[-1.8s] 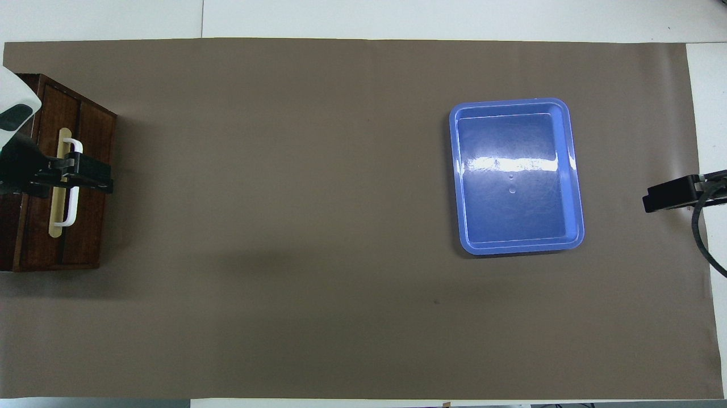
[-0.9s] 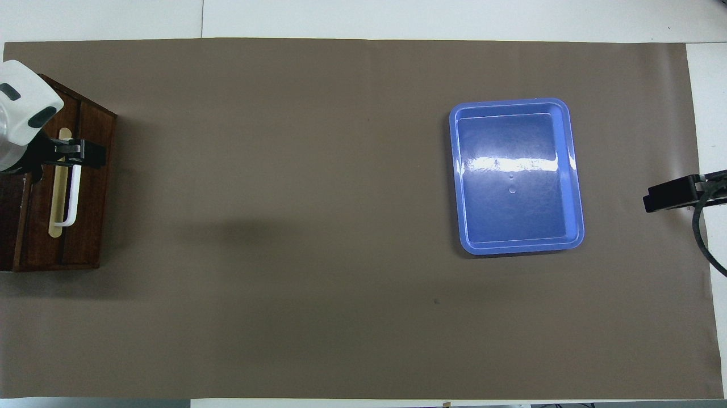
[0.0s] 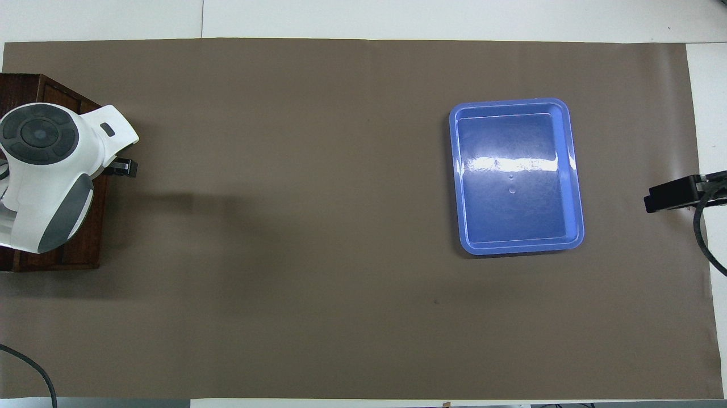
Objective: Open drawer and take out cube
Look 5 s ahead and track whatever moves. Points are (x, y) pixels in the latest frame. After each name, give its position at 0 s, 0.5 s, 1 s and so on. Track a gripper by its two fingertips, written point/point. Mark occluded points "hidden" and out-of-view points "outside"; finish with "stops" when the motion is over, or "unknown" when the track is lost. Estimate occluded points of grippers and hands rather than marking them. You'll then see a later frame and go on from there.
wooden drawer with white handle: (50, 177) (52, 177) (73, 177) (86, 177) stops
yellow cube: hidden hidden hidden hidden hidden (91, 189) (91, 189) (91, 189) (91, 189) (88, 182) (133, 169)
robot's left gripper: (118, 168)/(63, 160) (127, 171)/(75, 167) (181, 164)/(133, 164) (202, 166)/(153, 167) (198, 159)/(148, 163) (100, 122)/(47, 146) (84, 147)/(54, 188) (78, 156)/(58, 201) (88, 159)/(72, 203) (81, 163)/(73, 189) (113, 148)/(106, 177)
robot's right gripper: (720, 197)/(652, 204) (720, 197)/(652, 204) (720, 197)/(652, 204) (720, 197)/(652, 204) (720, 197)/(652, 204) (720, 197)/(652, 204) (720, 197)/(652, 204) (720, 197)/(652, 204) (719, 200)/(652, 207) (706, 200)/(641, 211) (660, 183)/(604, 212)

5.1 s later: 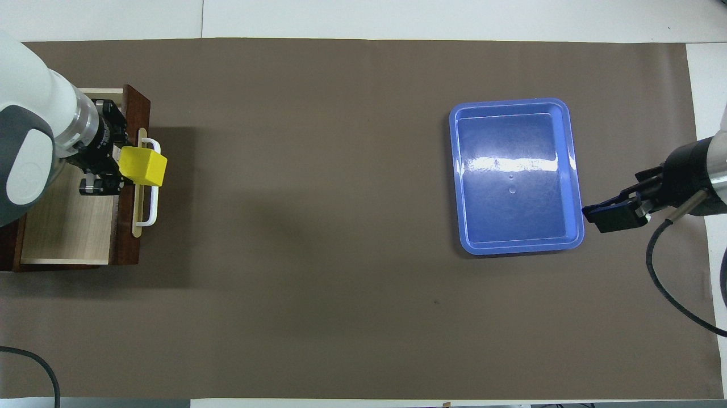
yellow cube: (143, 167) (255, 192) (299, 213) (296, 213) (294, 214) (295, 215) (297, 217) (300, 221) (303, 225) stops
robot's left gripper: (129, 149)/(126, 179) (233, 175)/(236, 204) (281, 198)/(285, 228) (274, 200)/(279, 230) (274, 200)/(280, 229) (275, 202)/(281, 232) (277, 203)/(282, 232) (281, 211)/(286, 241) (284, 211)/(289, 241) (286, 214)/(290, 243) (287, 217)/(291, 247)
robot's right gripper: (639, 180)/(589, 212) (561, 158)/(534, 207) (459, 177)/(445, 231) (407, 195)/(403, 250) (360, 213)/(355, 265) (335, 223)/(330, 275) (324, 213)/(321, 265) (325, 201)/(323, 253) (314, 209)/(314, 262) (310, 212)/(309, 264) (308, 214)/(307, 248)

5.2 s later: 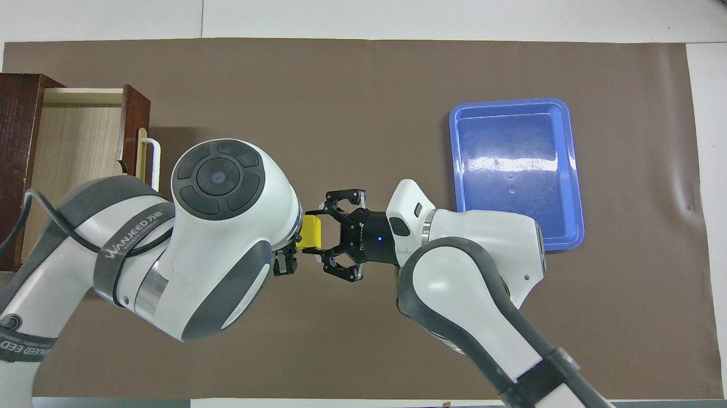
wooden drawer with white handle: (86, 177) (86, 177) (86, 177) (86, 177) (81, 176) (65, 175) (50, 175) stops
yellow cube: (306, 231) (306, 230) (301, 227) (355, 203) (444, 195) (492, 209) (494, 213) (494, 210) stops
robot's left gripper: (286, 217)/(290, 247) (281, 207)/(287, 246) (231, 178)/(241, 228) (203, 173)/(212, 218) (137, 160)/(140, 205) (83, 155)/(84, 201) (41, 143)/(39, 192) (98, 168)/(49, 208) (112, 192)/(51, 215) (119, 193)/(57, 209) (128, 196)/(65, 208)
robot's right gripper: (307, 215)/(306, 248) (301, 215)/(300, 246) (297, 215)/(296, 247) (346, 180)/(344, 212) (459, 176)/(461, 205) (499, 200)/(503, 225) (496, 201)/(500, 225) (495, 199)/(499, 223) (501, 188)/(507, 228) (498, 171)/(505, 214) (520, 153)/(515, 200)

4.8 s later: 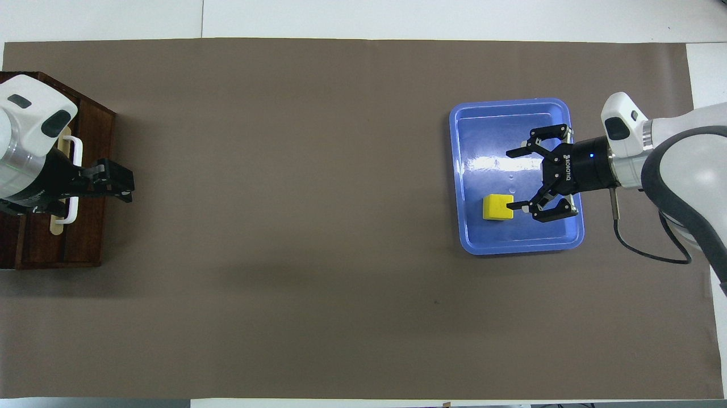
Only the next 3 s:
robot's left gripper: (125, 195)/(62, 209) (121, 196)/(57, 207) (109, 195)/(45, 208) (109, 196)/(45, 208) (109, 196)/(45, 209) (112, 196)/(49, 209) (122, 179)/(63, 194)
robot's right gripper: (507, 156)/(508, 204) (560, 151)/(539, 193) (628, 170)/(584, 198) (692, 208)/(626, 211) (708, 195)/(636, 197) (710, 190)/(642, 193) (701, 192)/(635, 192)

